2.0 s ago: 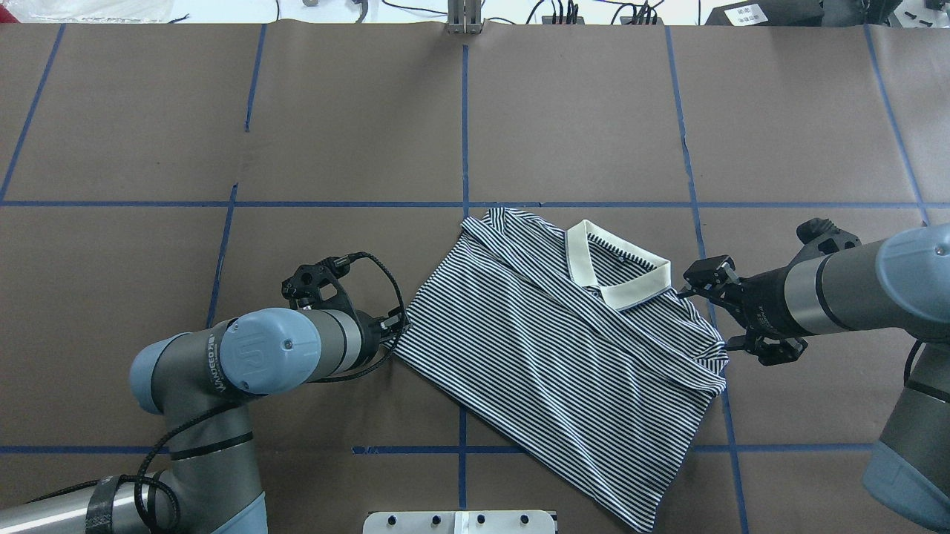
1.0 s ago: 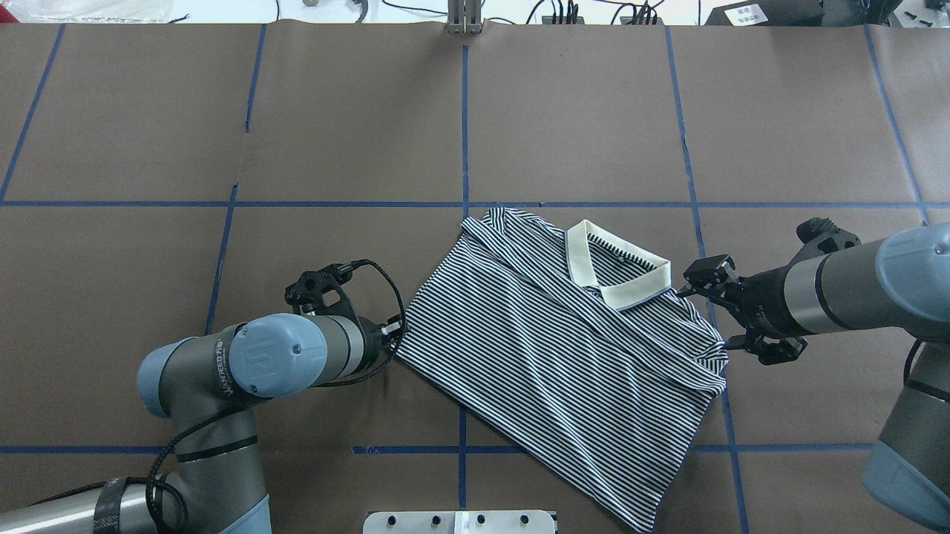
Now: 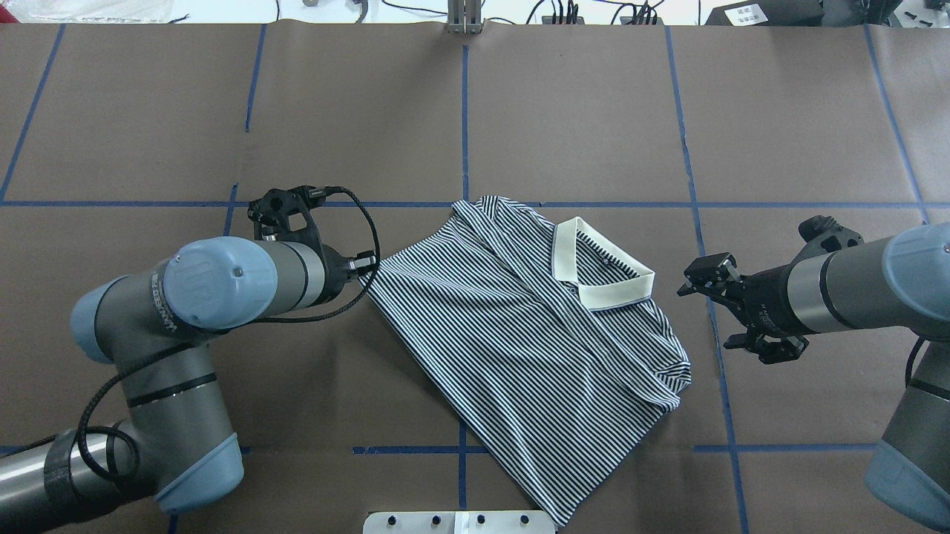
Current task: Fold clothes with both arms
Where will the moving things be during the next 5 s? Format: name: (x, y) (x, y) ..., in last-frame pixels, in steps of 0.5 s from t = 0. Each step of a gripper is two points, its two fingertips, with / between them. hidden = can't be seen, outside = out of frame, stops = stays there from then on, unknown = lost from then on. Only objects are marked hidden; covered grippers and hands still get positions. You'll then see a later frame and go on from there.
striped polo shirt: (537, 341) (492, 293) (447, 243) stops
robot's left gripper: (360, 270)/(361, 269) (364, 159)/(365, 159) (363, 82)/(371, 80) (328, 93)/(356, 87) (281, 136)/(309, 130) (268, 155)/(297, 149) (267, 159)/(296, 152) (266, 161)/(294, 154) (258, 166)/(287, 159) stops
robot's right gripper: (682, 292)/(725, 339) (683, 283)/(725, 331) (693, 264)/(733, 314) (639, 270)/(680, 314) (523, 320)/(579, 342) (461, 341)/(519, 339) (462, 348)/(519, 339) (478, 360)/(533, 350) (532, 367)/(588, 353) (551, 365)/(608, 348) (498, 339)/(552, 325)

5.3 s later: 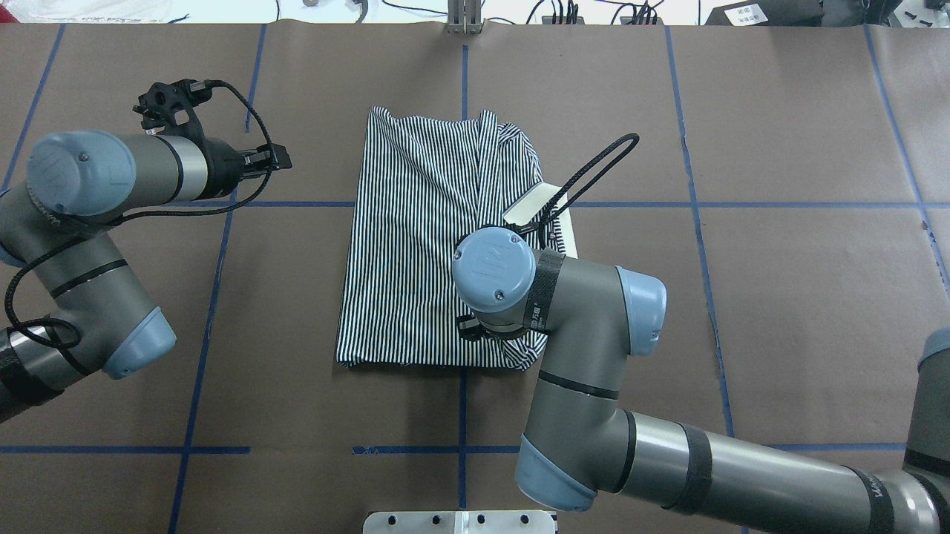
striped polo shirt: (447, 243) (447, 243) (447, 243) (447, 243) (448, 244) (450, 245) (452, 247) (454, 248) (454, 248) (456, 246) (478, 245)
robot's right gripper: (490, 335)/(537, 323) (493, 333)/(524, 325) (491, 332)/(517, 325) (504, 326)/(505, 326) (517, 323)/(518, 323) (539, 337)/(542, 337) (533, 344)/(556, 337) (514, 317)/(567, 304) (513, 287)/(566, 274) (518, 270)/(568, 258) (562, 256)/(613, 242)

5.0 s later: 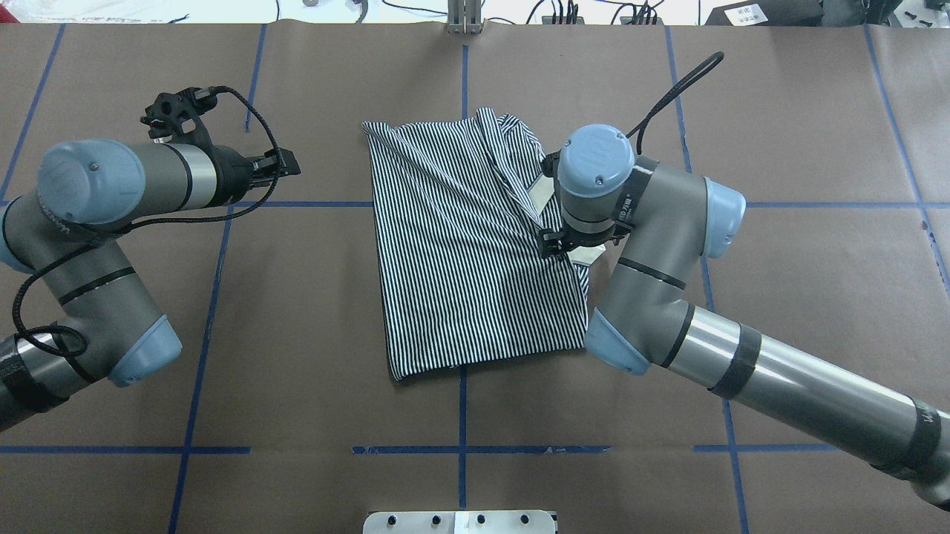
robot's right gripper: (559, 255)/(609, 242) (602, 248)/(653, 231) (531, 206)/(583, 192) (499, 197)/(548, 186) (504, 200)/(552, 189) (524, 191)/(572, 178) (557, 160)/(606, 145) (540, 162)/(592, 155) (534, 240)/(585, 254) (537, 280)/(580, 304) (539, 301)/(581, 325)

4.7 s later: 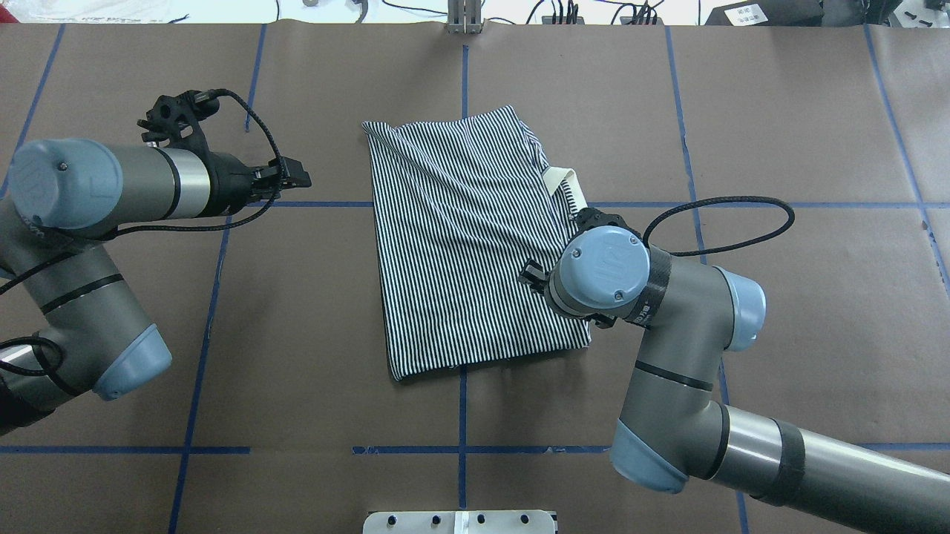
robot's left gripper: (280, 190)/(308, 179) (280, 189)/(309, 178) (280, 190)/(309, 179) (280, 190)/(308, 179) (279, 190)/(308, 179) (279, 190)/(308, 178) (290, 199)/(317, 184) (322, 267)/(348, 247) (361, 368)/(390, 348) (369, 403)/(399, 386) (369, 403)/(396, 387)
robot's right gripper: (538, 289)/(580, 313) (542, 305)/(584, 329) (549, 319)/(590, 342) (549, 326)/(586, 346) (561, 334)/(573, 340) (560, 336)/(562, 337) (558, 344)/(560, 345) (553, 364)/(555, 365) stops

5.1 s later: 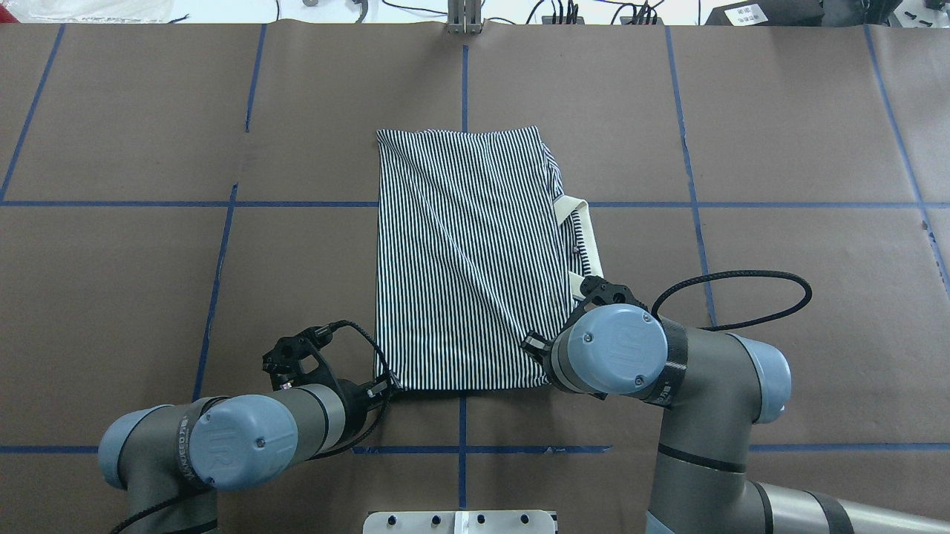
striped polo shirt: (475, 261) (475, 261) (475, 261) (475, 262) (476, 263) (479, 276) (481, 289) (478, 268) (475, 248) (479, 235) (479, 233)
robot's left gripper: (369, 401)/(396, 386) (370, 396)/(395, 382) (372, 396)/(397, 382) (378, 394)/(396, 384) (390, 389)/(391, 388) (389, 385)/(390, 385) (388, 363)/(389, 362) (373, 274)/(374, 274) (382, 224)/(383, 224) (354, 158)/(375, 150) (343, 162)/(370, 151)
robot's right gripper: (553, 368)/(555, 370) (553, 368)/(555, 370) (555, 369)/(557, 370) (555, 369)/(557, 371) (555, 369)/(557, 370) (564, 374)/(566, 376) (569, 364)/(571, 366) (552, 272)/(555, 274) (528, 208)/(530, 209) (520, 127)/(538, 136) (525, 104)/(573, 127)

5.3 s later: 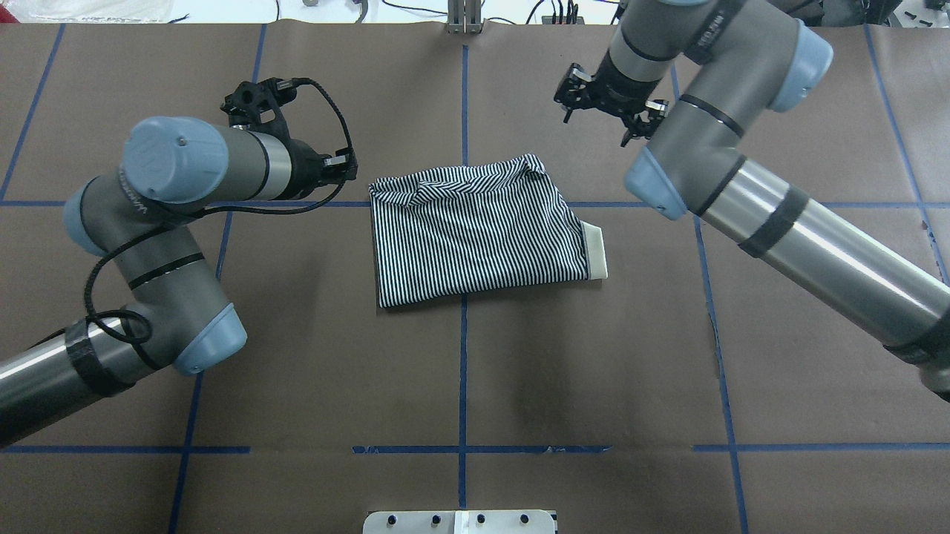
robot's left gripper: (336, 175)/(356, 168) (236, 173)/(236, 173) (30, 120)/(50, 128) outside outside outside outside outside outside outside outside
robot's right gripper: (568, 119)/(619, 141) (708, 131)/(763, 140) (883, 133)/(945, 131) outside outside outside outside outside outside outside outside

